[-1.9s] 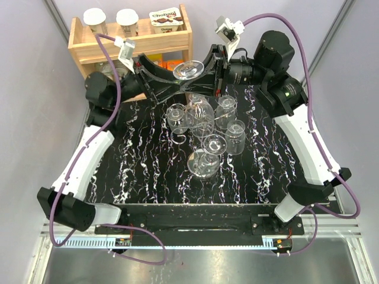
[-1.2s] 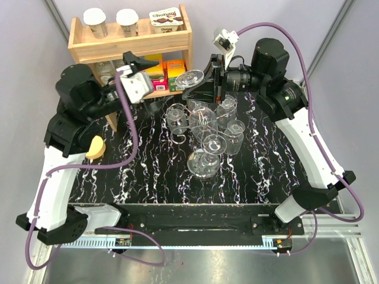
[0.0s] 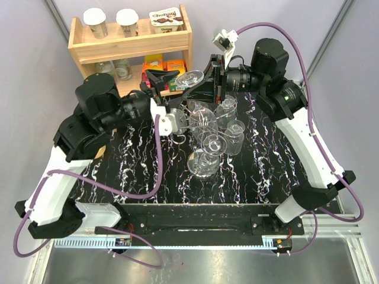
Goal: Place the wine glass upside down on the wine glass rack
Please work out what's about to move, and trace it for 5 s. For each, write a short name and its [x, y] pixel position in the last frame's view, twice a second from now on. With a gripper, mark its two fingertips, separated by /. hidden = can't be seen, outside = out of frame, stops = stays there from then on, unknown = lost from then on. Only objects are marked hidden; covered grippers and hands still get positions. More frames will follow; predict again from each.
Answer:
clear wine glass: [198, 108] [204, 98] [208, 88] [207, 88] [207, 90] [207, 91] [208, 92] [209, 92] [207, 91] [209, 89] [210, 88]
robot's left gripper: [179, 72]/[184, 96] [172, 72]/[183, 99] [197, 70]/[200, 93] [211, 79]/[209, 97] [212, 86]/[211, 95] [214, 85]/[212, 95] [214, 87]/[212, 93] [215, 88]/[214, 92] [212, 86]/[211, 90] [216, 85]/[212, 97] [223, 83]/[220, 96]
robot's right gripper: [182, 95]/[183, 93] [192, 81]/[193, 78] [194, 76]/[194, 72] [192, 76]/[192, 72] [192, 77]/[192, 73] [192, 78]/[193, 74] [193, 78]/[193, 74] [193, 78]/[193, 75] [193, 77]/[193, 73] [194, 76]/[194, 72] [193, 74]/[193, 70]

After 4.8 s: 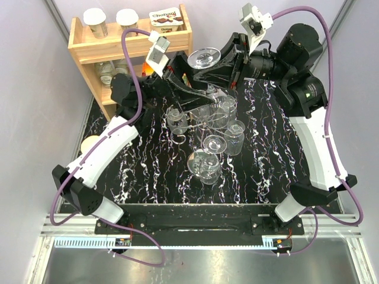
clear wine glass: [210, 88] [212, 86] [211, 88] [210, 92] [204, 93] [199, 92] [193, 87] [175, 93] [159, 121] [159, 142] [161, 156]
robot's left gripper: [221, 84]/[216, 99] [221, 81]/[220, 85] [220, 81]/[219, 85] [218, 86]/[217, 89] [211, 85]/[210, 89] [209, 85]/[208, 89] [201, 80]/[201, 84] [186, 85]/[186, 89] [169, 115]/[169, 120] [168, 145]/[168, 150] [170, 157]/[170, 162]
robot's right gripper: [194, 74]/[194, 70] [194, 72]/[194, 68] [195, 72]/[195, 68] [194, 76]/[195, 65] [197, 79]/[199, 64] [197, 86]/[200, 65] [202, 89]/[208, 67] [204, 90]/[214, 69] [204, 102]/[213, 82] [206, 113]/[213, 91] [203, 119]/[208, 98]

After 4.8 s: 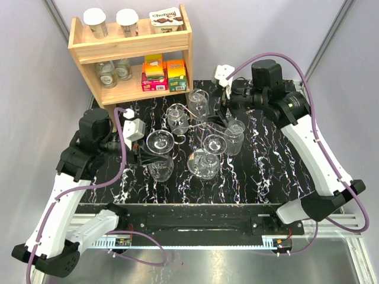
clear wine glass: [160, 156] [162, 156] [164, 156] [166, 153] [170, 146] [174, 141] [177, 135] [180, 130] [182, 127] [183, 124] [180, 120]
chrome wine glass rack: [204, 137] [204, 137] [204, 136] [204, 134] [205, 133] [206, 132] [206, 132] stops
robot's left gripper: [170, 153]/[170, 158] [171, 156]/[171, 161] [173, 154]/[173, 158] [174, 151]/[174, 155] [178, 143]/[178, 147] [181, 136]/[181, 140] [186, 132]/[187, 136] [188, 126]/[189, 130] [188, 122]/[191, 125] [188, 119]/[190, 121] [185, 113]/[187, 116]
robot's right gripper: [205, 118]/[210, 96] [203, 119]/[206, 101] [203, 115]/[204, 112] [204, 113]/[204, 112] [206, 112]/[206, 112] [206, 112]/[206, 111] stops

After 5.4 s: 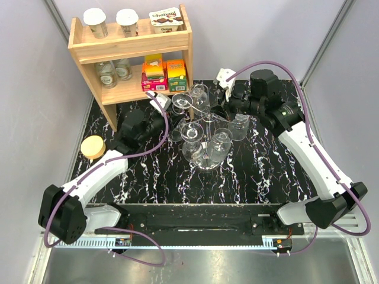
clear wine glass: [179, 118] [178, 117] [177, 117] [176, 120] [175, 123] [174, 125] stops
robot's left gripper: [182, 111]/[184, 113] [181, 109]/[183, 111] [181, 111]/[184, 113] [181, 116]/[184, 118] [179, 117]/[181, 120] [181, 122]/[183, 125] [178, 119]/[185, 130] [173, 114]/[186, 132] [164, 116]/[178, 133] [156, 118]/[170, 136] [133, 91]/[155, 107]
robot's right gripper: [208, 109]/[208, 109] [209, 110]/[209, 110] [209, 111]/[209, 111] [207, 111]/[207, 111] [207, 111]/[207, 111] [206, 110]/[206, 110] [206, 111]/[206, 110] [206, 122]/[211, 110] [208, 128]/[216, 107] [210, 124]/[220, 102] [233, 91]/[256, 73]

